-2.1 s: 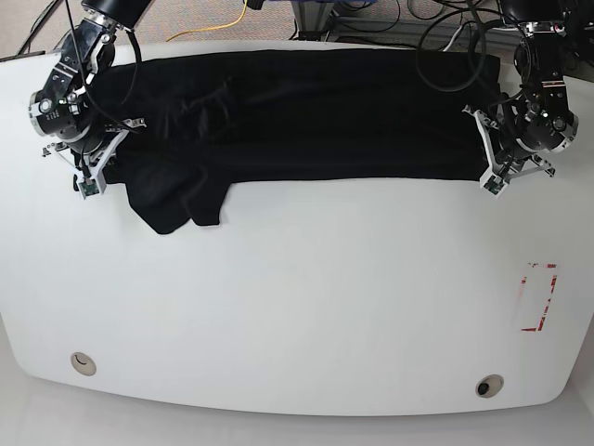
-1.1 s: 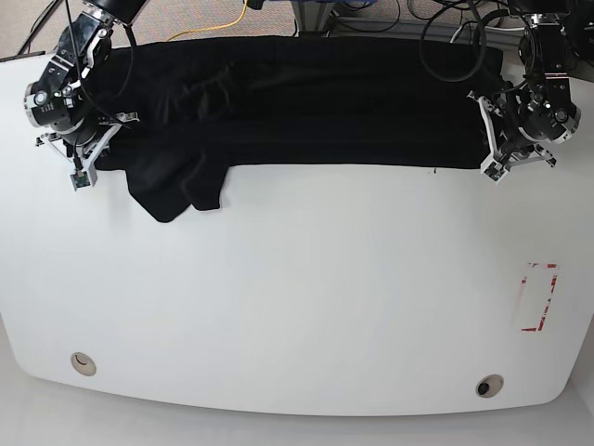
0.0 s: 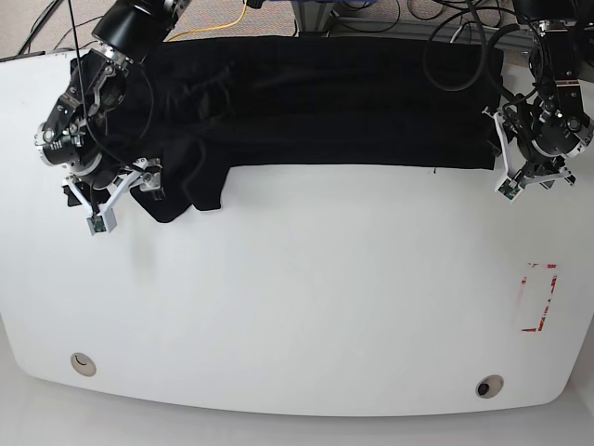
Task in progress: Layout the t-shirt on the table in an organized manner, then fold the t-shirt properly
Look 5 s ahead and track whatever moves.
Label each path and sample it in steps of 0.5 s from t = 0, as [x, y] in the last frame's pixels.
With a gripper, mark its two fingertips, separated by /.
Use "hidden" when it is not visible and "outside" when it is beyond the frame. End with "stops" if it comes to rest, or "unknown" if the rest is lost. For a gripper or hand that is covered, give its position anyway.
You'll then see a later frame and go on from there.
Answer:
robot's left gripper: [515, 180]/[494, 163] [520, 191]/[498, 174] [521, 197]/[499, 180] [521, 198]/[499, 181] [520, 197]/[497, 180] [520, 200]/[497, 183] [513, 195]/[492, 178] [513, 196]/[491, 179] [488, 175]/[467, 156] [475, 157]/[454, 138] [471, 147]/[450, 129]
robot's right gripper: [159, 199]/[111, 205] [162, 210]/[118, 210] [182, 199]/[140, 201] [182, 213]/[181, 214] [198, 202]/[197, 202] [217, 140]/[217, 140] [234, 81]/[218, 101] [232, 45]/[212, 75] [237, 67]/[224, 85] [217, 92]/[217, 92] [187, 108]/[187, 108]

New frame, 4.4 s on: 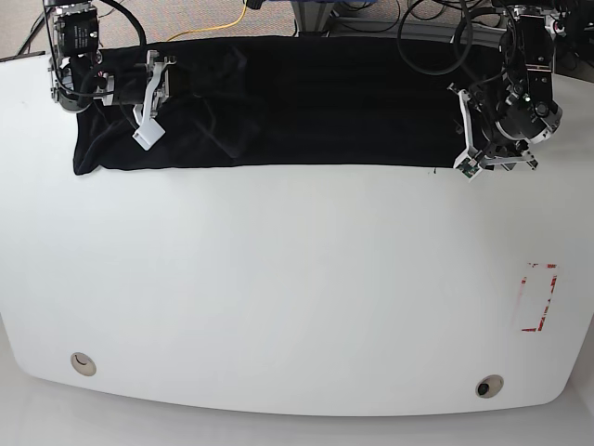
black t-shirt: [285, 103] [285, 103] [283, 111] [279, 135] [276, 155] stops
robot's left gripper: [476, 157]/[455, 138] [471, 151]/[450, 133] [464, 151]/[444, 134] [462, 182]/[442, 167] [451, 197]/[432, 180] [474, 233]/[452, 215] [510, 222]/[482, 212] [510, 165]/[485, 161] [493, 167]/[470, 165] [463, 177]/[440, 172] [456, 176]/[439, 172]
robot's right gripper: [216, 89]/[216, 89] [190, 105]/[190, 105] [165, 118]/[165, 118] [158, 144]/[158, 144] [151, 168]/[151, 168] [149, 177]/[149, 177] [152, 181]/[152, 181] [152, 177]/[151, 177] stops

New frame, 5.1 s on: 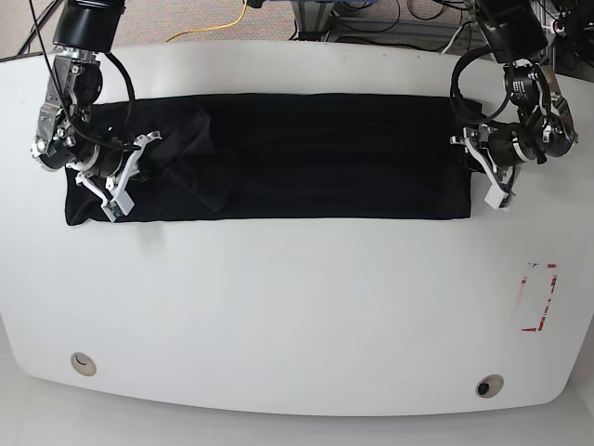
black t-shirt: [273, 157] [266, 159] [259, 162] [233, 161] [216, 161] [211, 161] stops
robot's left gripper: [453, 172]/[443, 170] [441, 167]/[439, 166] [409, 187]/[408, 185] [358, 202]/[357, 200] [308, 194]/[307, 192] [280, 194]/[279, 192] [267, 195]/[263, 189] [251, 195]/[239, 168] [317, 241]/[302, 216] [340, 234]/[323, 213] [324, 206]/[311, 190]

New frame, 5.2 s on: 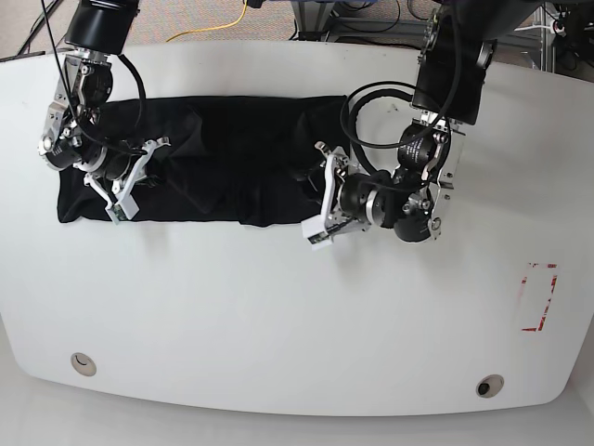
black t-shirt: [208, 160] [208, 160] [208, 160] [208, 160] [208, 160] [210, 160] [219, 161] [228, 163] [245, 164] [274, 165] [273, 165]
robot's left gripper: [300, 194]/[289, 177] [247, 173]/[243, 152] [269, 209]/[264, 186] [345, 236]/[335, 217] [334, 205]/[323, 187] [335, 182]/[324, 163] [343, 171]/[338, 162] [368, 178]/[362, 169] [395, 182]/[390, 172] [430, 187]/[423, 179] [426, 183]/[420, 175]
robot's right gripper: [163, 183]/[163, 183] [162, 187]/[162, 187] [162, 187]/[162, 187] [162, 188]/[162, 188] [164, 208]/[164, 208] [146, 237]/[146, 237] [110, 225]/[79, 230] [86, 199]/[52, 193] [94, 181]/[67, 169] [102, 169]/[75, 156] [144, 172]/[121, 159]

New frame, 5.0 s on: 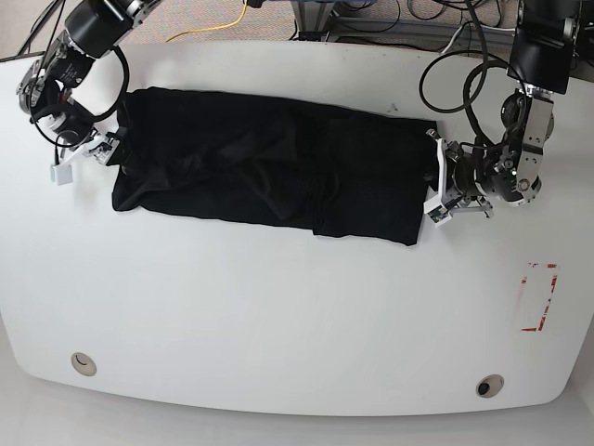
black t-shirt: [273, 165] [273, 165] [273, 165] [268, 168] [257, 177] [252, 183] [255, 184] [259, 183] [264, 182] [274, 184] [278, 184]
robot's left gripper: [426, 183]/[420, 175] [426, 180]/[420, 172] [425, 178]/[419, 169] [419, 177]/[412, 169] [368, 178]/[362, 169] [341, 179]/[336, 168] [328, 174]/[324, 164] [328, 174]/[323, 163] [327, 174]/[322, 163] [349, 194]/[343, 184] [409, 261]/[399, 252]
robot's right gripper: [144, 172]/[121, 159] [189, 174]/[161, 168] [168, 167]/[163, 166] [150, 184]/[148, 184] [167, 196]/[166, 197] [200, 208]/[199, 209] [241, 217]/[240, 218] [258, 213]/[255, 216] [304, 192]/[271, 233] [297, 200]/[259, 248] [261, 214]/[219, 259]

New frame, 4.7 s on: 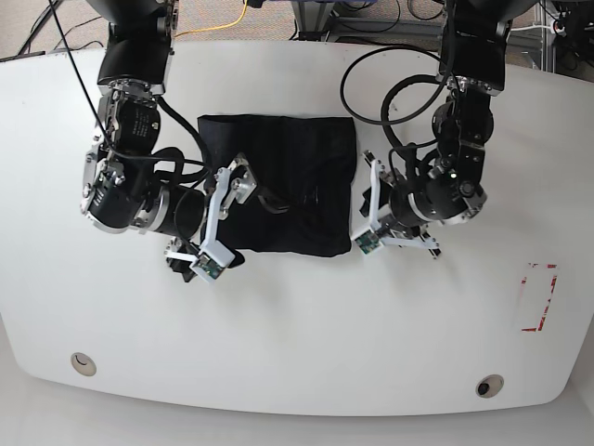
black t-shirt: [278, 184] [278, 184] [278, 184] [278, 182] [278, 182] [278, 182] [278, 182] [290, 178] [302, 177] stops
robot's left gripper: [370, 228]/[362, 218] [459, 302]/[446, 298] [503, 310]/[490, 309] [543, 310]/[531, 309] [474, 319]/[462, 314] [336, 260]/[327, 251] [292, 191]/[285, 180] [349, 170]/[343, 160] [361, 226]/[355, 216] [331, 272]/[325, 261] [358, 182]/[351, 172]
robot's right gripper: [281, 211]/[242, 258] [259, 213]/[218, 256] [261, 217]/[226, 252] [272, 194]/[261, 203] [281, 214]/[269, 227] [207, 261]/[194, 272] [208, 250]/[196, 258] [236, 219]/[224, 226] [233, 182]/[221, 190] [237, 205]/[223, 216] [231, 218]/[218, 227]

